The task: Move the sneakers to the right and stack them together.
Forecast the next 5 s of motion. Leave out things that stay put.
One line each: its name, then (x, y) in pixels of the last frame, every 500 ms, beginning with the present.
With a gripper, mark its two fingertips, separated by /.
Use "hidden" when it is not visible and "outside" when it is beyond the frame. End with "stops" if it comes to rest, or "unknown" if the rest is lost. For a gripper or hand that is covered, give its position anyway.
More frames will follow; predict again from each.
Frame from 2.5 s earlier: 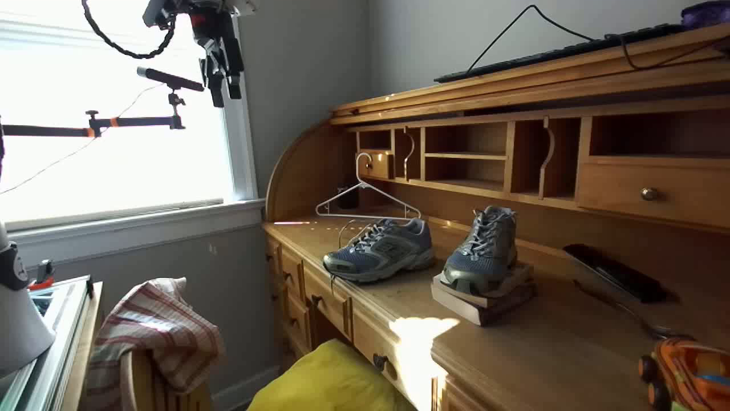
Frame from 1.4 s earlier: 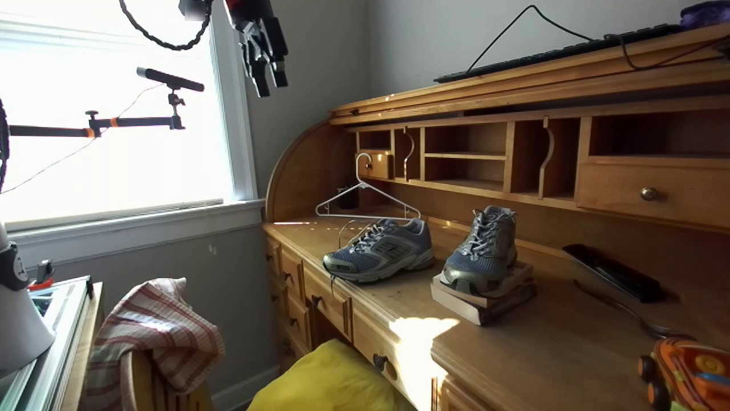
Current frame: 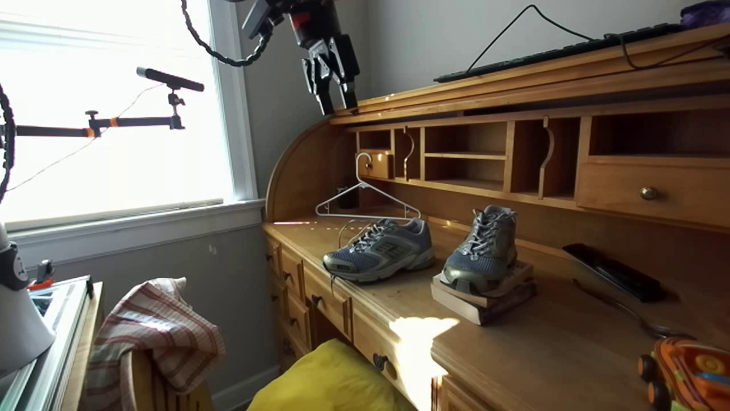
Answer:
gripper: (353, 109)/(331, 115) (393, 132)/(367, 136) (434, 159)/(403, 161) (459, 177)/(425, 177) (469, 173)/(434, 173) (510, 178)/(467, 183) (517, 194)/(473, 198) (504, 209)/(463, 209) (494, 225)/(466, 223) (478, 226)/(472, 225) (483, 221)/(480, 220)

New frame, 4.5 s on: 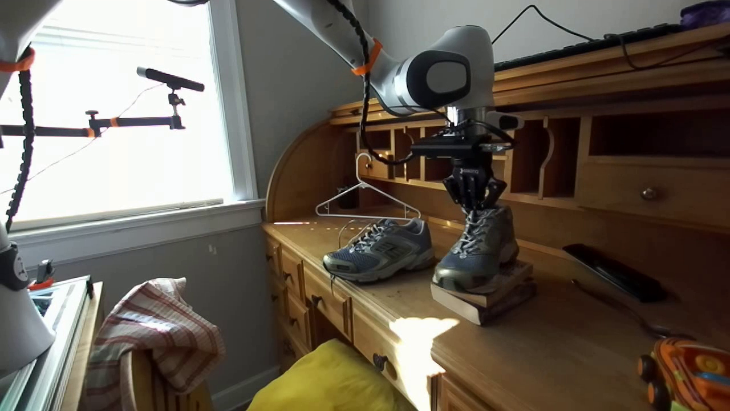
grey and blue sneaker: (478, 252) (476, 251) (474, 251) (475, 253) (512, 282) (527, 313) (534, 333) stops
gripper: (478, 226)/(473, 225) (483, 221)/(479, 220) (470, 211)/(467, 210) (485, 220)/(481, 219) (522, 237)/(516, 236) (537, 261)/(532, 260) (563, 263)/(531, 256) (526, 227)/(483, 217) (451, 224)/(420, 213) (435, 241)/(407, 229) (431, 249)/(415, 244)

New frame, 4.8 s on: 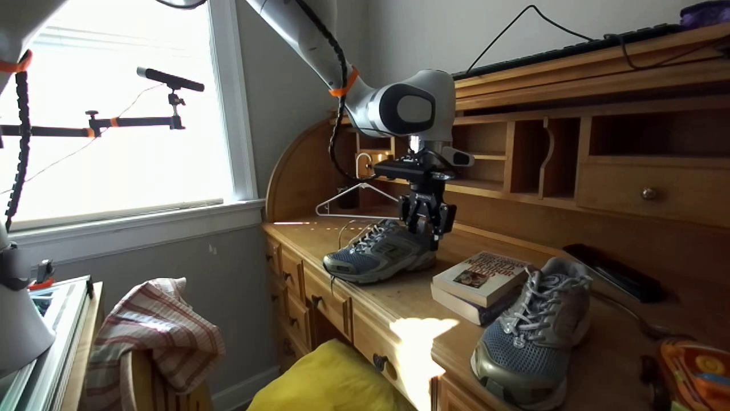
grey and blue sneaker: (382, 252) (390, 255) (405, 254) (412, 234) (428, 229) (449, 230) (487, 248) (511, 255) (535, 262) (555, 266) (552, 260)
gripper: (435, 249)/(412, 242) (428, 244)/(423, 242) (441, 234)/(438, 233) (447, 208)/(444, 207) (467, 185)/(463, 184) (499, 188)/(493, 187) (544, 187)/(537, 186) (564, 192)/(557, 192) (587, 209)/(580, 209) (596, 201)/(589, 201) (592, 201)/(585, 200)

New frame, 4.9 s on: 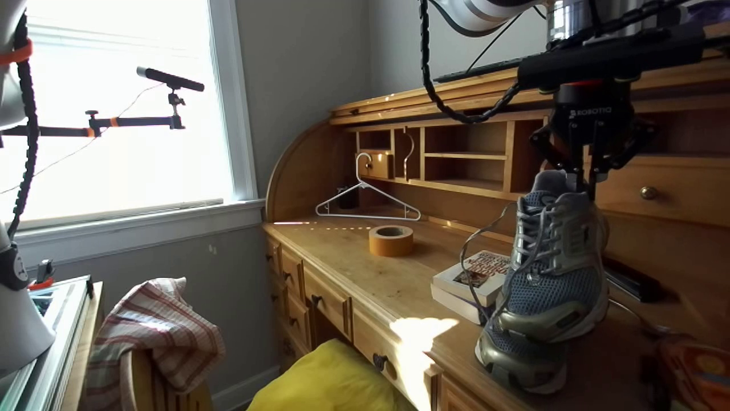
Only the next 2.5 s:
grey and blue sneaker: (553, 260) (547, 255) (542, 251) (538, 246) stops
gripper: (592, 201)/(585, 200) (589, 200)/(583, 200) (579, 201)/(572, 201) (593, 199)/(551, 197) (607, 188)/(535, 185) (559, 158)/(498, 158)

